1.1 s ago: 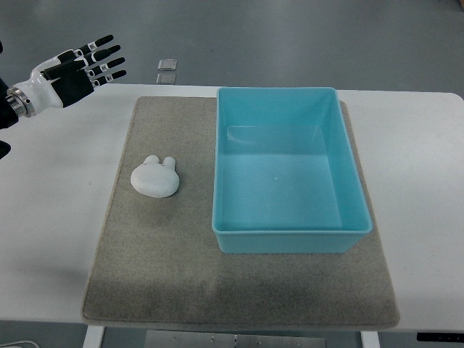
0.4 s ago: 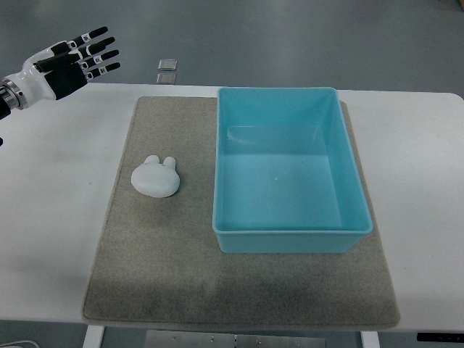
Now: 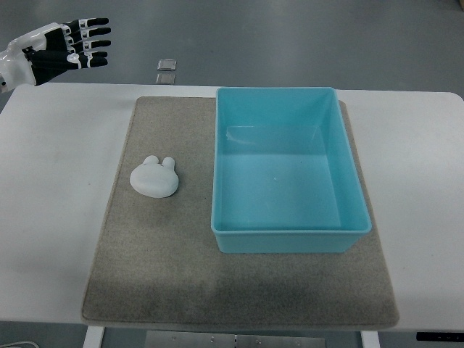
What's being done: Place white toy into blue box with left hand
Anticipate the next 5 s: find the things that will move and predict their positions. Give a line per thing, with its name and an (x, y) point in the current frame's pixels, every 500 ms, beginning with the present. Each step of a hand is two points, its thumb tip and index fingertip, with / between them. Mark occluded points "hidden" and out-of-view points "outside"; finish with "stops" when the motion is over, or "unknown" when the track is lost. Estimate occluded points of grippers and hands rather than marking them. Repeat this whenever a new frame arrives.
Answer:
white bunny toy: (155, 178) (155, 178) (155, 178) (155, 178) (155, 179) (149, 171) (156, 138) (188, 95) (237, 108) (258, 140) (264, 172)
black and white robot hand: (107, 62)/(108, 21) (124, 136)/(143, 81) (133, 167)/(159, 114) (140, 187)/(170, 140) (147, 197)/(173, 161) (148, 179)/(159, 156) (154, 145)/(164, 122) (188, 104)/(198, 77) (235, 116)/(248, 90) (257, 148)/(272, 123) (252, 163)/(294, 111)

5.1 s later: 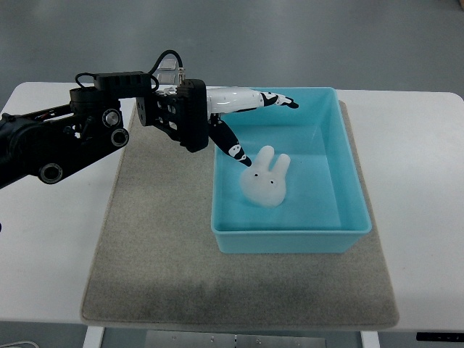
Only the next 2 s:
white bunny toy: (265, 178) (260, 170) stops
black and white robot hand: (250, 165)/(298, 107) (247, 107)/(265, 36) (188, 52)/(192, 8) (170, 45)/(168, 19) (155, 39)/(149, 28)

